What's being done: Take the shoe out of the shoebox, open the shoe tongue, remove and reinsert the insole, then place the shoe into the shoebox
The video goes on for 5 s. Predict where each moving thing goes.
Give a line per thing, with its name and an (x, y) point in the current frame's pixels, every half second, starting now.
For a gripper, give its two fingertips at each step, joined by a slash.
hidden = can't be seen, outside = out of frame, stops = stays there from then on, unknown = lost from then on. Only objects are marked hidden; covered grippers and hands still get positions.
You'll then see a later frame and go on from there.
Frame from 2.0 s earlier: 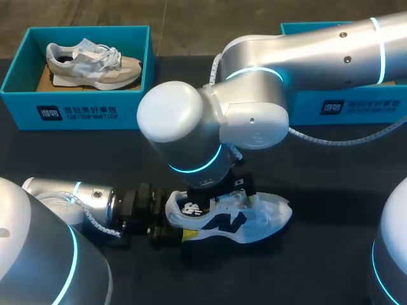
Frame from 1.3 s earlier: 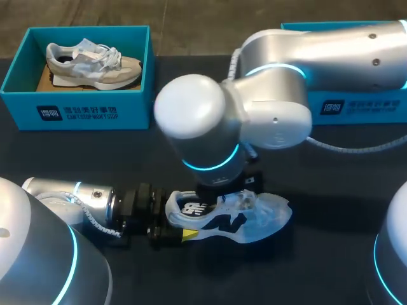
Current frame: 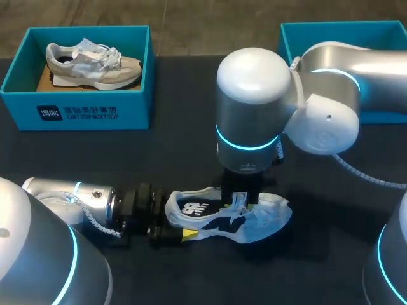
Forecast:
robot's right gripper: (231, 207)/(245, 207) (236, 202)/(237, 202) (255, 198)/(256, 198) (274, 205)/(275, 205) (277, 212)/(281, 213) (272, 201)/(293, 203) (274, 191)/(279, 188) (249, 188)/(249, 188) (242, 188)/(242, 188) (234, 197)/(234, 197) (220, 195)/(220, 195)

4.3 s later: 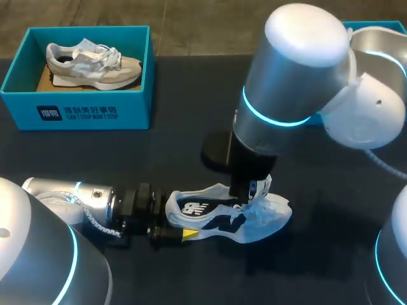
robot's right gripper: (233, 196)/(233, 196) (227, 195)/(227, 195) (209, 201)/(209, 201) (203, 208)/(203, 208) (206, 207)/(206, 207) (216, 210)/(216, 210) (224, 214)/(225, 204) (223, 223)/(226, 196) (224, 225)/(226, 206) (223, 226)/(223, 221) (222, 225)/(222, 222)

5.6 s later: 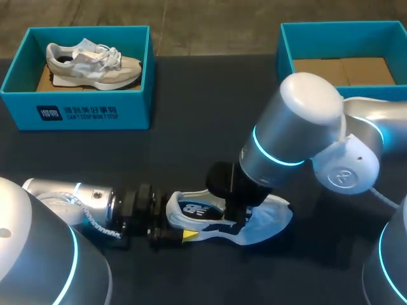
black insole: (229, 214) (231, 212) (231, 211) (228, 210) (225, 209) stops
robot's right gripper: (226, 220)/(226, 217) (229, 214)/(229, 212) (231, 215)/(231, 205) (225, 209)/(225, 197) (221, 198)/(220, 187) (213, 192)/(211, 183) (205, 187)/(202, 179) (202, 184)/(198, 179) (199, 190)/(195, 186) (197, 196)/(192, 192) (198, 197)/(194, 194)

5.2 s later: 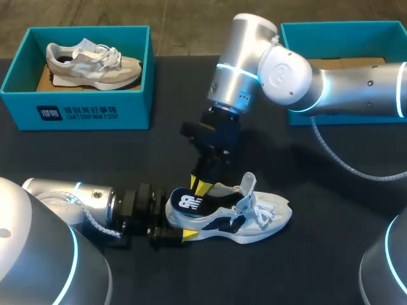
black insole: (223, 208) (222, 208) (221, 208) (221, 208) (221, 208) (221, 208) (220, 206) (218, 202) (215, 199) (211, 187) (206, 170)
robot's right gripper: (199, 195)/(196, 193) (197, 196)/(197, 196) (198, 196)/(196, 194) (199, 197)/(197, 196) (199, 201)/(195, 199) (198, 206)/(194, 203) (197, 209)/(196, 208) (192, 198)/(191, 198) (191, 192)/(190, 191) (180, 179)/(179, 179) (182, 158)/(181, 157)

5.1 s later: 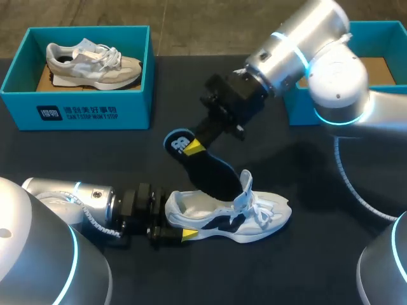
black insole: (205, 167) (211, 161) (216, 149) (222, 138) (227, 128) (243, 116) (267, 102) (293, 103) (313, 117) (316, 131) (314, 132)
robot's right gripper: (184, 153)/(183, 153) (193, 148)/(193, 147) (189, 134)/(189, 133) (213, 123)/(212, 122) (216, 124)/(216, 123) (241, 85)/(240, 84) (257, 84)/(256, 84) (297, 67)/(297, 66) (315, 83)/(314, 82) (312, 102)/(311, 101) (312, 103)/(312, 102)

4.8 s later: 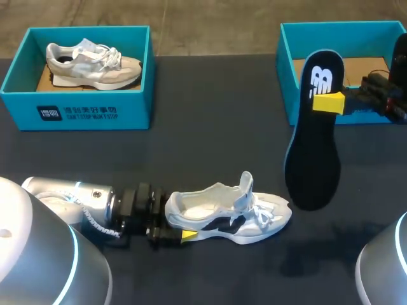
robot's left gripper: (198, 205)/(197, 233) (195, 203)/(193, 233) (192, 201)/(190, 231) (182, 200)/(178, 230) (173, 198)/(166, 227) (174, 198)/(167, 228) (172, 200)/(165, 230) (169, 201)/(163, 231) (169, 198)/(164, 229) (177, 183)/(172, 215) (192, 170)/(186, 202)

